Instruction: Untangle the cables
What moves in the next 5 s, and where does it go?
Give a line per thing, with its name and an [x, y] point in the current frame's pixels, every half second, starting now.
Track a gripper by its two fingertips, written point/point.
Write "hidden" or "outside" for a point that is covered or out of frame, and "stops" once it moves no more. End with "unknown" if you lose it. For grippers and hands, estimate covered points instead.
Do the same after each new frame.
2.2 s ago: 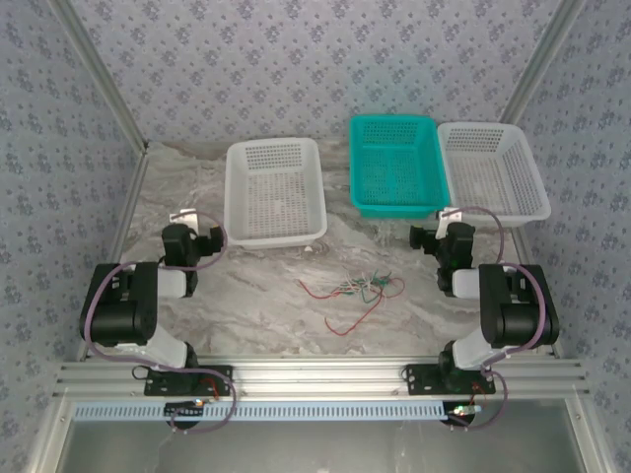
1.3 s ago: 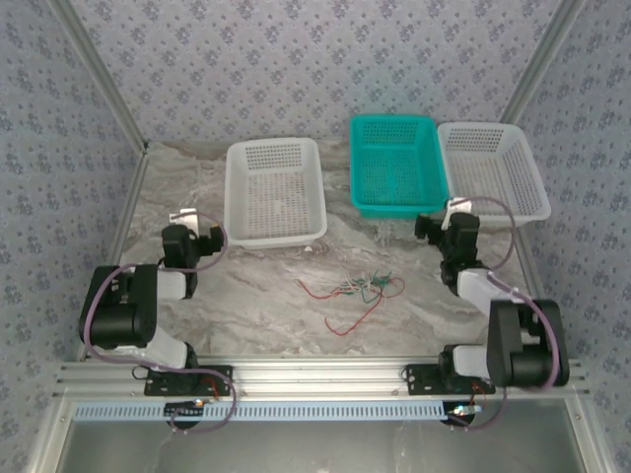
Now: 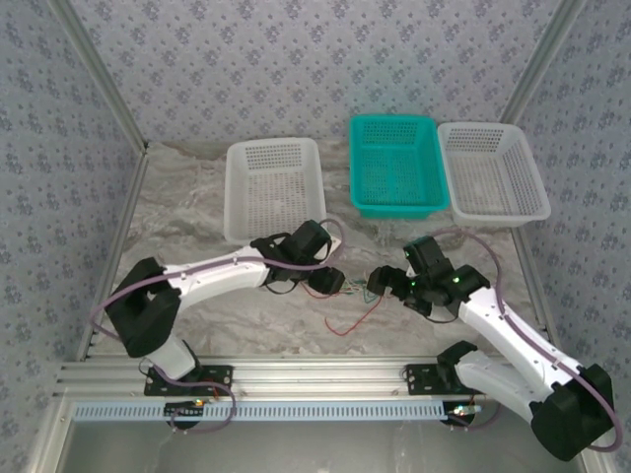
white cable: [355, 287] [353, 287] [342, 277] [330, 270] [318, 247] [311, 239] [311, 243] [302, 241] [264, 229] [247, 223] [260, 227]
white cable: [361, 286] [358, 286] [348, 280] [334, 278] [326, 261] [325, 259] [319, 261] [313, 258] [317, 255] [314, 255] [302, 259]
white cable: [363, 286] [361, 286] [351, 282] [336, 280] [329, 266] [332, 265] [323, 266] [315, 262] [322, 258] [320, 258] [306, 261]
red cable: [355, 301] [355, 301] [344, 298] [319, 299] [328, 274] [323, 275] [309, 274] [308, 270] [310, 265] [305, 265] [290, 273]
green cable: [368, 287] [366, 287] [363, 290] [339, 303] [332, 286] [340, 286] [325, 286] [322, 287] [325, 285] [318, 282] [299, 278]
robot's left gripper: [320, 271]/[338, 282] [316, 287]/[327, 290] [329, 267]/[330, 267] [333, 260]/[333, 260] [304, 232]/[304, 232] [289, 226]/[289, 226] [300, 228]/[300, 228] [291, 230]/[292, 230] [231, 228]/[231, 228] [203, 226]/[203, 226] [228, 210]/[229, 210]
robot's right gripper: [372, 287]/[403, 302] [370, 282]/[401, 297] [361, 258]/[393, 252] [322, 275]/[338, 250] [334, 265]/[339, 259] [339, 271]/[359, 252] [316, 276]/[328, 253] [307, 261]/[307, 261] [315, 249]/[316, 247] [331, 259]/[332, 256] [348, 269]/[349, 268]

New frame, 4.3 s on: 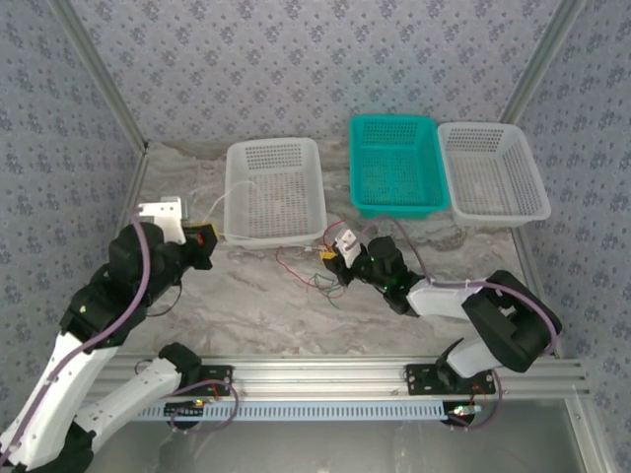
white cable: [242, 222] [255, 225] [268, 229] [250, 219] [232, 209] [241, 237] [325, 258] [343, 265] [344, 266] [330, 253] [311, 228]
white cable: [319, 253] [307, 257] [295, 261] [291, 262] [288, 263] [323, 250] [350, 269] [357, 277] [358, 278] [348, 261] [359, 258]
white cable: [325, 256] [312, 260] [298, 263] [295, 265] [291, 268] [328, 255] [355, 277] [361, 282] [362, 283] [352, 265] [362, 260]
red cable: [312, 262] [296, 270] [281, 278] [286, 277] [291, 277] [323, 262] [346, 275] [353, 283] [354, 284] [348, 273] [352, 266]
green cable: [326, 284] [307, 279] [287, 275] [289, 282] [290, 289] [324, 271] [350, 285] [358, 291] [358, 291] [349, 276] [357, 263]
robot's left gripper: [210, 224]/[211, 224] [208, 215]/[209, 215] [241, 216]/[242, 216] [248, 207]/[248, 207] [224, 205]/[225, 205] [159, 218]/[160, 217] [227, 253]/[228, 253] [229, 247]/[252, 251] [312, 257]/[328, 278] [326, 255]/[327, 256] [293, 220]/[293, 221]
robot's right gripper: [323, 254]/[325, 251] [343, 265]/[350, 258] [330, 284]/[344, 265] [279, 276]/[285, 253] [277, 267]/[277, 265] [328, 243]/[329, 243] [349, 260]/[350, 259] [352, 269]/[353, 268] [351, 267]/[351, 266] [347, 258]/[348, 257] [368, 266]/[371, 264]

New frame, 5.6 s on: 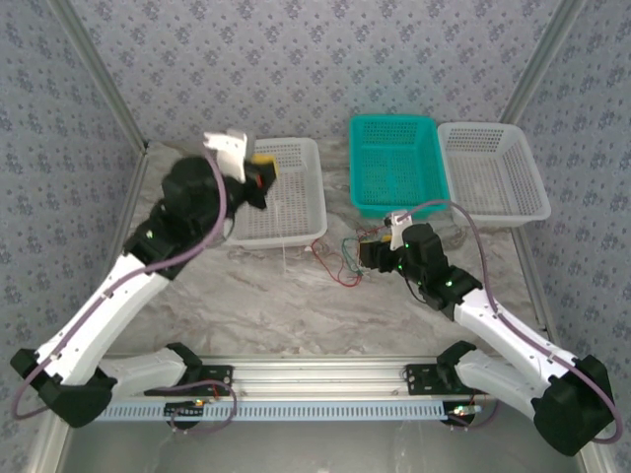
white cable: [281, 202] [251, 101] [259, 143] [277, 205] [279, 209] stops
white cable: [364, 252] [364, 252] [364, 252] [364, 252] [364, 252] [360, 253] [355, 253] [346, 249] [344, 242] [347, 233] [342, 229]
white cable: [367, 251] [367, 251] [367, 251] [367, 251] [367, 251] [363, 253] [359, 254] [353, 254] [355, 248] [362, 238] [356, 239]
red cable: [346, 260] [346, 260] [346, 260] [346, 260] [346, 260] [345, 263] [347, 265] [342, 260] [341, 253] [344, 247] [336, 258]
green cable: [355, 254] [355, 254] [355, 254] [355, 254] [355, 254] [350, 257] [347, 259] [344, 266] [345, 263] [348, 254] [344, 254]
robot's left gripper: [273, 160]/[274, 160] [226, 45]/[227, 45] [245, 35]/[246, 35] [242, 181]/[263, 179] [277, 183]/[303, 193] [297, 231]/[320, 246] [300, 232]/[323, 247] [314, 210]/[339, 220] [302, 230]/[323, 231] [325, 224]/[325, 224] [306, 204]/[306, 204]
robot's right gripper: [363, 244]/[383, 240] [366, 249]/[387, 246] [366, 249]/[387, 247] [367, 250]/[389, 248] [368, 249]/[392, 252] [349, 259]/[371, 268] [359, 269]/[362, 270] [350, 255]/[351, 254] [356, 254]/[357, 253] [356, 246]/[357, 245] [394, 255]/[404, 256]

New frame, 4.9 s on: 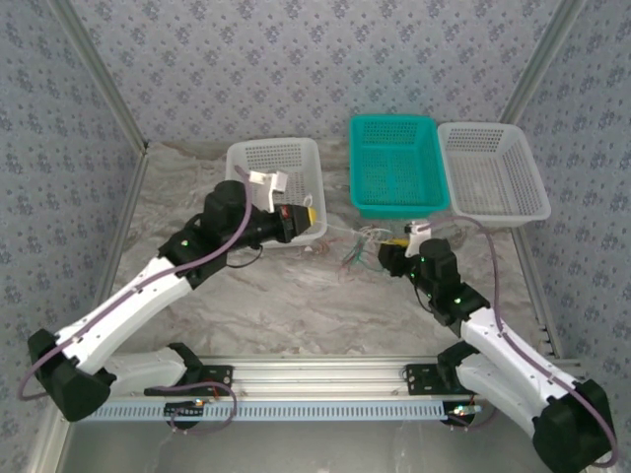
white cable: [353, 230] [297, 226] [323, 231] [327, 219] [341, 212] [354, 226] [355, 239] [360, 246] [364, 249] [371, 248] [380, 242]
white cable: [373, 237] [290, 244] [323, 248] [326, 244] [342, 236] [380, 251] [388, 255] [384, 255] [376, 252] [380, 248] [398, 243]
red cable: [350, 256] [281, 265] [311, 256] [328, 251] [345, 243] [386, 258] [393, 269] [388, 271] [379, 268] [381, 265] [397, 260]
green cable: [361, 252] [277, 260] [310, 258] [325, 237] [345, 231] [387, 247] [396, 256] [391, 256] [380, 252] [383, 249] [404, 246]
robot's left gripper: [313, 213]/[314, 213] [315, 206]/[316, 206] [331, 211]/[332, 211] [340, 197]/[341, 197] [345, 185]/[345, 186] [324, 190]/[324, 190] [288, 208]/[289, 208] [311, 259]/[330, 267] [318, 232]/[334, 245] [356, 257]/[364, 261] [358, 255]/[358, 255]
robot's right gripper: [381, 244]/[392, 243] [380, 255]/[398, 254] [330, 262]/[352, 241] [314, 265]/[329, 245] [326, 248]/[328, 246] [377, 261]/[379, 261] [383, 269]/[385, 269] [372, 282]/[374, 282] [364, 276]/[367, 275] [362, 274]/[364, 273] [375, 267]/[377, 267]

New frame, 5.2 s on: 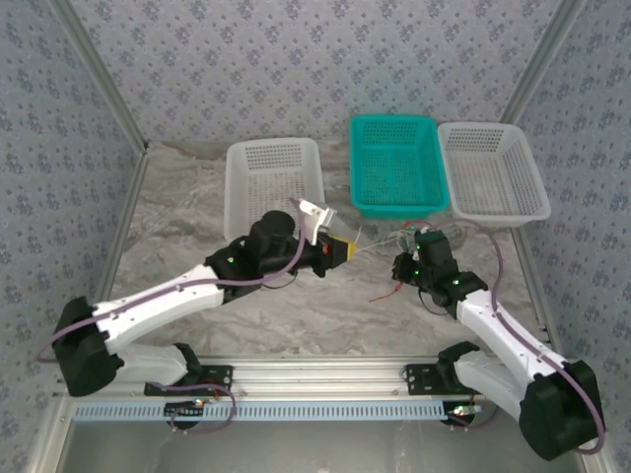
white cable: [384, 240] [308, 237] [172, 229] [208, 181] [245, 133] [260, 170] [270, 194] stops
white cable: [404, 241] [414, 248] [422, 251] [418, 249] [414, 248] [413, 246] [410, 245] [383, 247] [351, 250] [355, 247] [360, 240]
red cable: [402, 258] [409, 270] [412, 279] [410, 278] [408, 276] [407, 274] [406, 274] [383, 271] [355, 267] [376, 263] [399, 259]
green cable: [411, 245] [420, 251] [430, 256] [427, 254] [425, 253] [424, 251] [422, 249] [392, 247] [356, 244] [380, 244] [407, 245]
robot's left gripper: [353, 247]/[353, 247] [280, 215]/[281, 215] [170, 216]/[171, 216] [210, 199]/[211, 199] [226, 88]/[226, 88] [253, 121]/[255, 121] [255, 190]/[280, 185] [308, 200]/[331, 213] [337, 240]/[349, 259] [338, 249]/[339, 249] [332, 239]/[332, 240]
robot's right gripper: [396, 264]/[398, 264] [405, 274]/[407, 275] [406, 279]/[408, 281] [400, 276]/[402, 277] [399, 276]/[401, 277] [399, 273]/[401, 274] [398, 273]/[400, 274] [349, 275]/[351, 274] [343, 275]/[345, 274] [361, 261]/[363, 260] [389, 276]/[392, 276]

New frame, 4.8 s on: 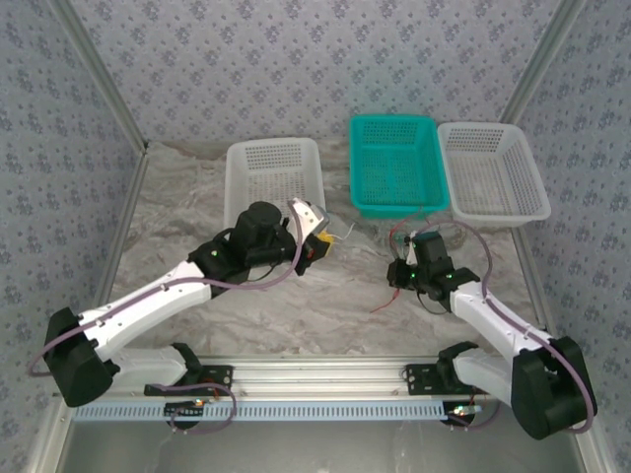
white cable: [362, 241] [355, 237] [253, 208] [251, 172] [259, 178] [266, 191] stops
red cable: [397, 259] [401, 258] [412, 259] [413, 259] [412, 259] [411, 258] [385, 254] [363, 254] [399, 231] [398, 227] [402, 215]
green cable: [406, 244] [408, 245] [419, 250] [420, 250] [419, 250] [417, 249] [386, 242] [362, 240] [402, 211] [401, 203] [406, 190]
teal plastic basket: [397, 166] [397, 166] [397, 166] [397, 166] [397, 166] [397, 166] [394, 166] [381, 171] stops
robot's left gripper: [332, 241]/[332, 241] [326, 233]/[327, 233] [233, 195]/[234, 195] [219, 152]/[219, 152] [237, 118]/[239, 118] [227, 147]/[257, 143] [270, 191]/[294, 191] [324, 220]/[343, 222] [326, 226]/[346, 228] stops
robot's right gripper: [389, 272]/[392, 273] [391, 272]/[394, 273] [404, 277]/[407, 278] [404, 277]/[406, 279] [404, 276]/[407, 277] [405, 276]/[407, 277] [370, 268]/[372, 268] [347, 269]/[349, 268] [394, 231]/[396, 232] [392, 226]/[395, 226] [395, 197]/[397, 197]

